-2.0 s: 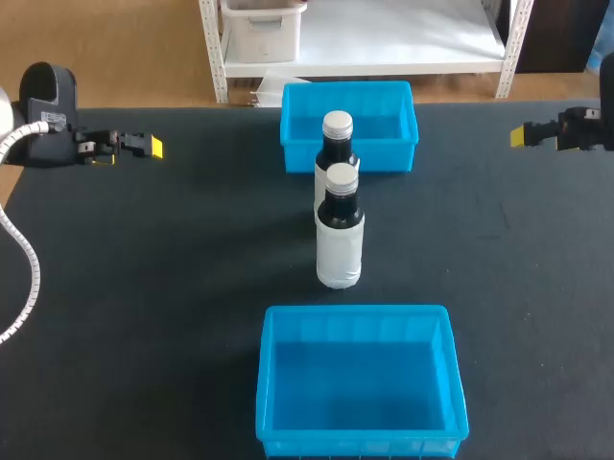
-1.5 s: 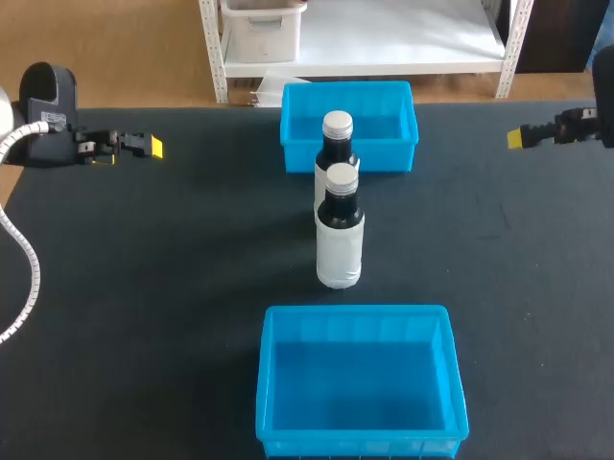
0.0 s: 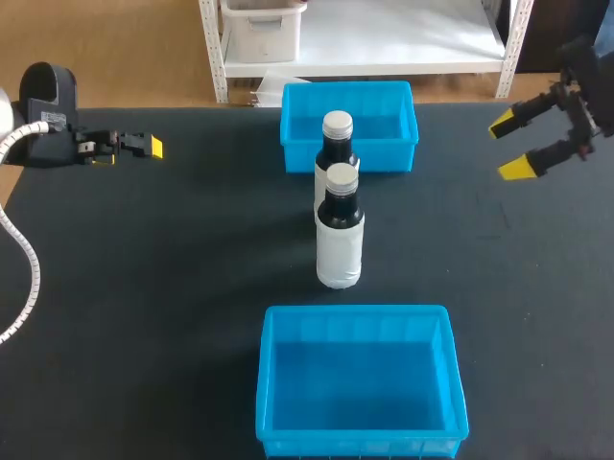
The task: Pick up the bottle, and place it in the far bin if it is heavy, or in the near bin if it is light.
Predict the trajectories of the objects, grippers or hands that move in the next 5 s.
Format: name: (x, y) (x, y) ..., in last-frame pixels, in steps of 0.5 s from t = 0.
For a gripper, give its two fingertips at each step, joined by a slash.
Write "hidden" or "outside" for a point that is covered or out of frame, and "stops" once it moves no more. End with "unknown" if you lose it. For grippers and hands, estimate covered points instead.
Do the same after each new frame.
dark bottle with white label and cap: (340, 228) (340, 228) (340, 228) (340, 228) (340, 228) (340, 228) (340, 228) (340, 228) (346, 221) (360, 202) (382, 187)
robot's right gripper: (499, 173)/(490, 136) (445, 204)/(441, 160) (402, 209)/(395, 165) (378, 214)/(371, 171) (358, 217)/(352, 175) (340, 224)/(333, 182) (333, 225)/(327, 184) (332, 220)/(327, 190) (330, 213)/(327, 194) (346, 187)/(344, 167) (383, 156)/(381, 134)

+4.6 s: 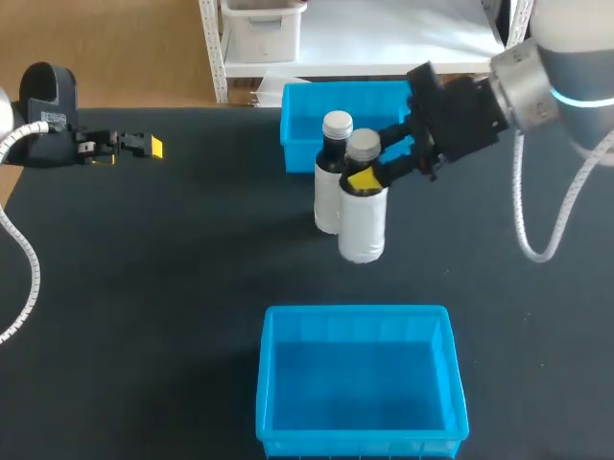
dark bottle with white label and cap: (363, 198) (387, 184) (379, 206) (350, 252) (324, 295) (317, 318) (313, 324) (314, 326) (315, 328) stops
robot's right gripper: (354, 179)/(352, 159) (386, 154)/(384, 132) (375, 183)/(367, 158) (339, 240)/(325, 211) (317, 290)/(298, 261) (315, 315)/(294, 287) (309, 318)/(288, 292) (311, 314)/(291, 289) (313, 319)/(293, 294) (311, 322)/(292, 297) (317, 332)/(286, 293)

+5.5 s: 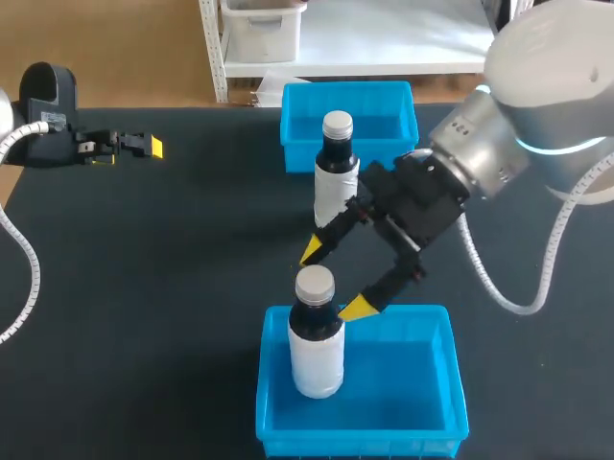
dark bottle with white label and cap: (337, 174) (337, 174) (337, 174) (337, 174) (337, 174) (337, 174) (337, 174) (337, 176) (337, 176) (354, 158) (393, 154)
robot's right gripper: (338, 317)/(304, 268) (395, 267)/(378, 224) (429, 190)/(424, 150) (406, 156)/(399, 120) (367, 156)/(363, 123) (347, 168)/(343, 133) (337, 171)/(332, 137) (331, 168)/(327, 137) (328, 159)/(326, 143) (344, 138)/(341, 122) (389, 129)/(382, 110)

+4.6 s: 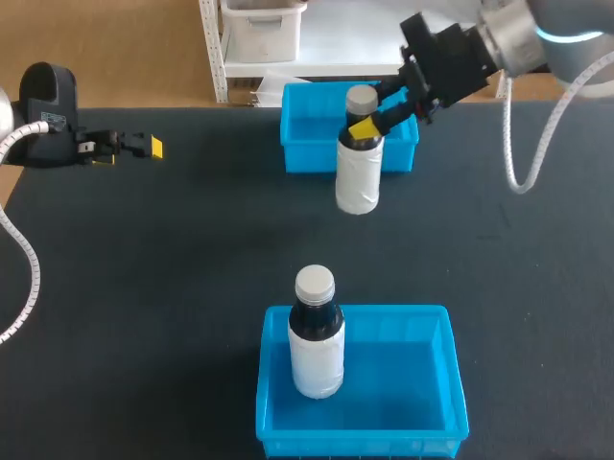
dark bottle with white label and cap: (360, 151) (401, 154) (418, 190) (425, 252) (417, 295) (406, 315) (403, 323) (401, 330) stops
robot's right gripper: (353, 132)/(349, 114) (400, 134)/(391, 114) (422, 172)/(405, 148) (429, 238)/(409, 211) (421, 284)/(399, 257) (410, 306)/(388, 280) (407, 313)/(384, 287) (403, 321)/(381, 296) stops

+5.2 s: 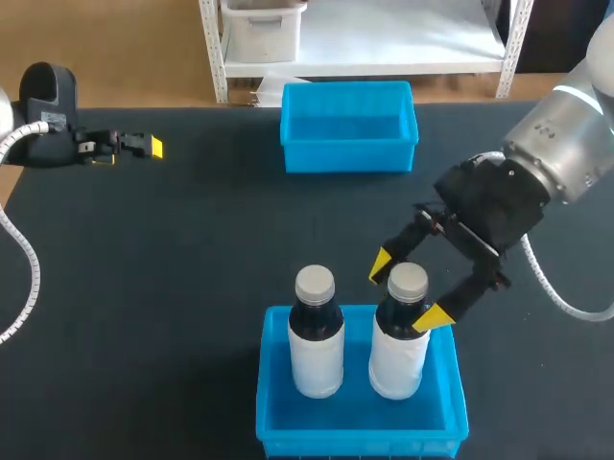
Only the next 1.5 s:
robot's right gripper: (411, 325)/(373, 282) (452, 292)/(412, 241) (462, 221)/(447, 175) (466, 186)/(458, 148)

